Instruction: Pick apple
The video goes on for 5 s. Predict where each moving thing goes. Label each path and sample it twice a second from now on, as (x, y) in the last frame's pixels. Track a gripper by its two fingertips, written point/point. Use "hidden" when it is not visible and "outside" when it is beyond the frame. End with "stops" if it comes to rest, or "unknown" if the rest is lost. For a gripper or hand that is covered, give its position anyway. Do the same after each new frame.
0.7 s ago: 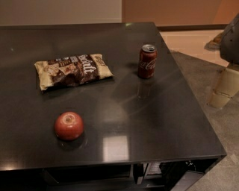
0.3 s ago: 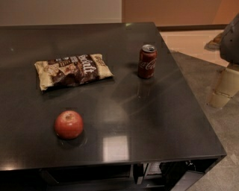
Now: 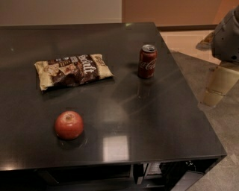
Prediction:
red apple: (69, 125) (69, 126) (69, 126) (69, 126) (69, 126) (69, 126) (69, 126) (69, 126) (69, 126) (70, 125) (73, 119)
robot gripper: (204, 108)/(197, 47) (179, 102)/(173, 47) (152, 104)/(145, 51) (125, 112)/(118, 59) (108, 125)/(99, 71) (97, 136)/(86, 81) (90, 142)/(79, 88) (83, 149)/(72, 95) (77, 146)/(69, 107) (75, 138)/(69, 114) (78, 132)/(72, 108)

